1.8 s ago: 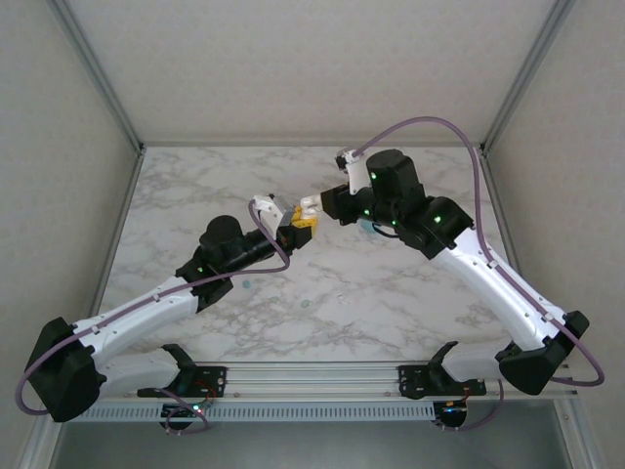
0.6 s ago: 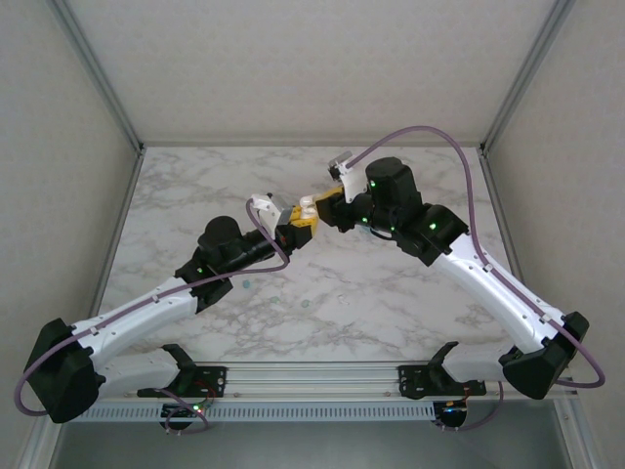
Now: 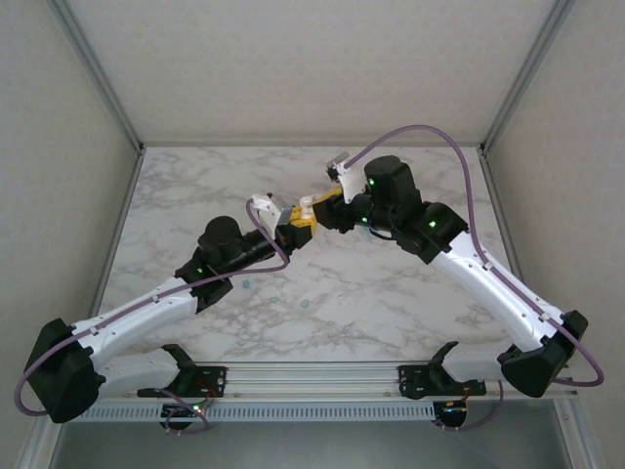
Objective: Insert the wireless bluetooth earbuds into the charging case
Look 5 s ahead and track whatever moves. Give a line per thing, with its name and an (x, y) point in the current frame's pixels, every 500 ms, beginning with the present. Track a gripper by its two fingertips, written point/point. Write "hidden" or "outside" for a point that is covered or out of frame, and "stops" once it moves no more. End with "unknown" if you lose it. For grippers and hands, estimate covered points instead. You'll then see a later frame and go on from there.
white charging case: (311, 206) (311, 203) (311, 202) (310, 201) (291, 207) (281, 210) (280, 212) (280, 212) (285, 213) (300, 212) (310, 207)
white earbud: hidden (308, 207) (307, 207) (307, 206) (287, 213) (278, 217) (276, 219) (276, 219) (282, 220) (297, 217) (306, 213)
robot's left gripper: (312, 212)/(316, 217) (312, 210)/(316, 215) (311, 209)/(316, 214) (311, 208)/(315, 213) (290, 213)/(294, 219) (279, 217)/(284, 222) (278, 218)/(283, 223) (278, 218)/(283, 223) (282, 219)/(287, 224) (298, 218)/(303, 223) (311, 211)/(316, 216)
robot's right gripper: (312, 207)/(321, 200) (309, 210)/(322, 201) (311, 208)/(325, 201) (320, 194)/(336, 190) (357, 241)/(372, 244) (337, 295)/(353, 291) (334, 299)/(346, 294) (336, 302)/(346, 298) (338, 295)/(345, 292) (349, 210)/(357, 210) (321, 190)/(328, 192)

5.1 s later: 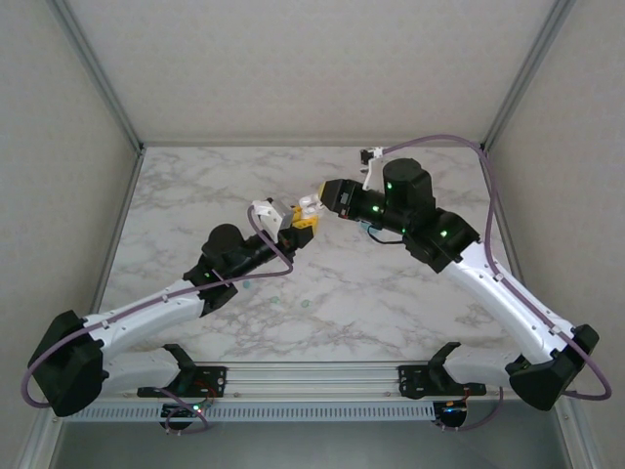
white charging case: (311, 206) (311, 205) (311, 204) (311, 204) (312, 205) (317, 212) (320, 217) (320, 219) hidden hidden hidden
white earbud: (308, 212) (307, 211) hidden hidden (308, 211) (313, 218) (315, 222) hidden hidden hidden hidden
robot's left gripper: (312, 211)/(317, 216) (314, 209)/(318, 213) (313, 207)/(318, 212) (313, 207)/(318, 212) (313, 207)/(318, 212) (315, 218)/(319, 223) (318, 224)/(321, 230) (316, 222)/(320, 228) (334, 218)/(339, 221) (339, 233)/(343, 232) (335, 229)/(340, 227)
robot's right gripper: (318, 191)/(325, 193) (305, 199)/(311, 201) (305, 200)/(312, 202) (307, 202)/(317, 203) (306, 199)/(319, 200) (340, 174)/(359, 177) (312, 199)/(331, 202) (326, 211)/(345, 213) (383, 220)/(408, 230) (381, 237)/(404, 248) (361, 243)/(382, 254)

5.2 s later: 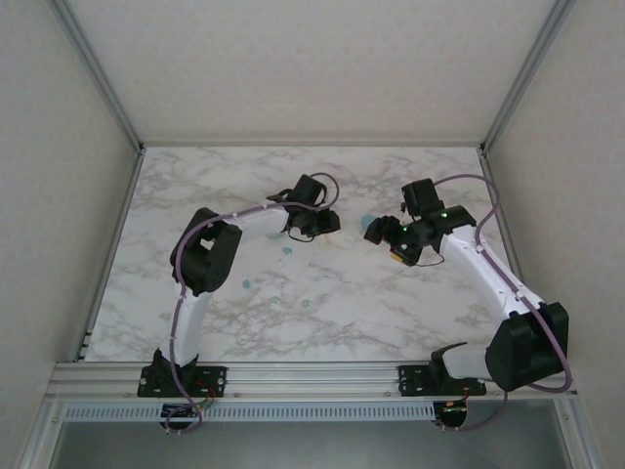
robot's left gripper: (332, 229)/(339, 227) (322, 232)/(337, 229) (314, 223)/(335, 221) (299, 194)/(318, 193) (264, 219)/(283, 195) (258, 224)/(272, 191) (255, 224)/(271, 194) (250, 221)/(271, 194) (245, 224)/(269, 199) stops
robot's right gripper: (368, 240)/(390, 255) (377, 242)/(398, 262) (371, 235)/(394, 253) (358, 215)/(383, 220) (353, 215)/(377, 216) (350, 219)/(371, 219) (352, 222)/(370, 220) (354, 222)/(375, 219) (354, 219)/(376, 216) (357, 227)/(376, 223) (357, 234)/(372, 230)

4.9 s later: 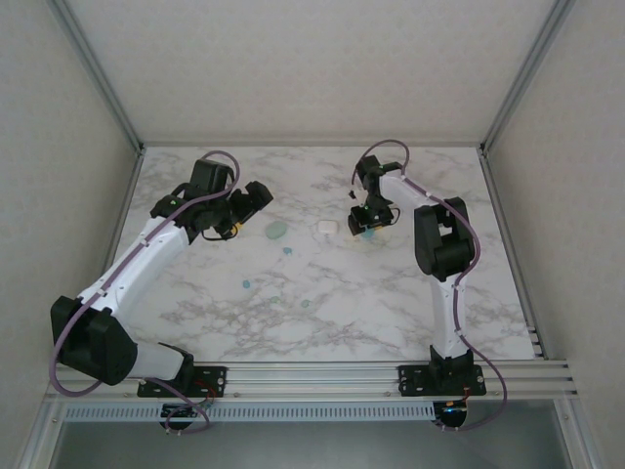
blue charging case: (366, 231) (348, 226) (330, 222) (323, 217) (324, 212) (326, 207) (325, 200) (326, 198) (324, 203) (320, 210) (320, 216)
robot's left gripper: (242, 223)/(267, 200) (240, 222)/(265, 202) (264, 198)/(280, 190) (305, 207)/(320, 205) (314, 213)/(323, 213) (318, 206)/(321, 205) (315, 198)/(317, 195) (316, 198)/(318, 195) (310, 202)/(317, 196) (283, 211)/(299, 234) (304, 216)/(313, 243)
robot's right gripper: (356, 234)/(372, 230) (358, 234)/(370, 231) (323, 222)/(331, 210) (318, 228)/(324, 213) (317, 226)/(323, 212) (330, 229)/(342, 208) (326, 221)/(338, 196) (322, 214)/(331, 193) (324, 215)/(329, 201) (325, 221)/(326, 207) (326, 232)/(325, 219)

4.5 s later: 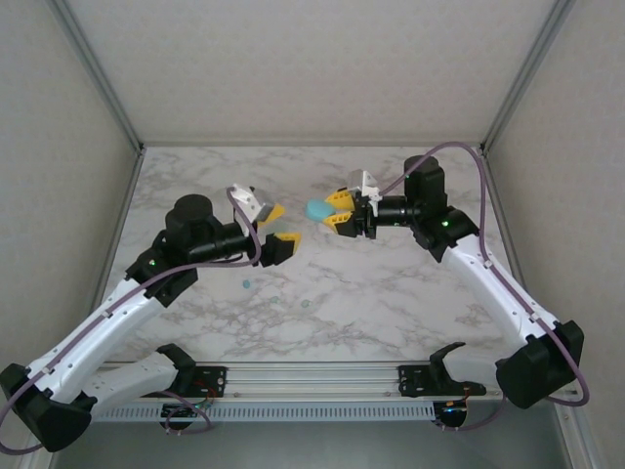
blue charging case: (320, 210) (320, 216) (319, 222) (318, 221) (317, 220) (317, 220) (316, 220) (314, 217) (313, 216) (310, 208) (291, 209)
robot's left gripper: (283, 211)/(299, 234) (304, 216)/(313, 242) (314, 218)/(319, 235) (315, 217)/(319, 234) (316, 218)/(319, 232) (315, 219)/(319, 233) (312, 220)/(316, 233) (310, 216)/(314, 229) (311, 219)/(315, 232) (307, 210)/(313, 221) (284, 209)/(292, 219)
robot's right gripper: (325, 221)/(326, 208) (326, 232)/(325, 219) (325, 233)/(325, 219) (324, 231)/(324, 217) (323, 231)/(323, 218) (323, 231)/(323, 217) (322, 233)/(323, 213) (321, 222)/(325, 202) (322, 208)/(329, 189) (326, 214)/(334, 194) (332, 186)/(346, 183)

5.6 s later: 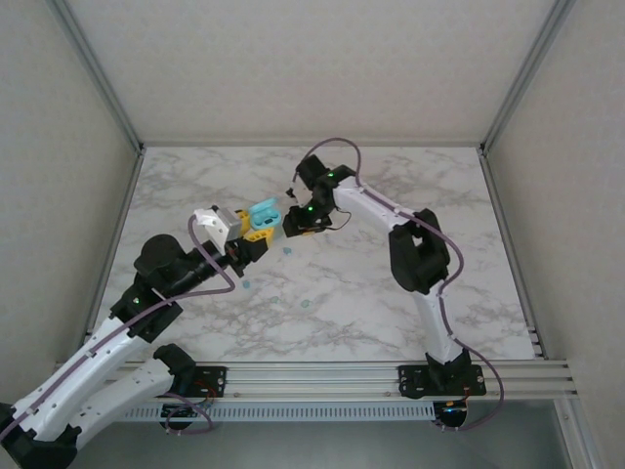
blue charging case: (265, 214) (265, 220) (272, 221) (284, 215) (287, 210) (287, 209) (286, 206) stops
robot's left gripper: (259, 216)/(269, 226) (257, 217)/(266, 227) (266, 218)/(275, 229) (279, 212)/(287, 224) (282, 207)/(290, 219) (283, 207)/(291, 219) (282, 202)/(291, 214) stops
robot's right gripper: (288, 236)/(300, 234) (282, 244)/(293, 240) (319, 180)/(331, 183) (305, 201)/(312, 211) (292, 211)/(295, 220) (291, 211)/(292, 215) (291, 205)/(291, 210) stops

